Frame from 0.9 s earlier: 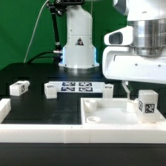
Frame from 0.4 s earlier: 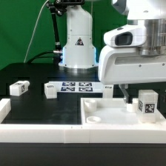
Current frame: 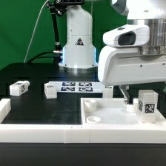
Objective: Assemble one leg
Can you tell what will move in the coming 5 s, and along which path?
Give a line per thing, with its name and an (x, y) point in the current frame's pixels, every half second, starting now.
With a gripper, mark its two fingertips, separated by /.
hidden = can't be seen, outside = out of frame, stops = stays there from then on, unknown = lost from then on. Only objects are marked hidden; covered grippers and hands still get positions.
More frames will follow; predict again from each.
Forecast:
white table leg with tags: (148, 106) (147, 106) (146, 106) (147, 106) (148, 106) (148, 106) (148, 106) (148, 106) (146, 106) (143, 106) (134, 105)
white square tabletop: (121, 115) (121, 115) (121, 115) (121, 115) (121, 115) (121, 115) (121, 115) (121, 115) (120, 115) (117, 114) (110, 110)
gripper: (133, 103)/(161, 100) (140, 102)/(154, 102) (140, 101)/(153, 103) (142, 100)/(150, 104) (145, 100)/(149, 104) (138, 98)/(157, 106) (134, 100)/(165, 104) (132, 101)/(164, 101) (138, 101)/(156, 101) (137, 100)/(152, 102) (126, 98)/(138, 102)

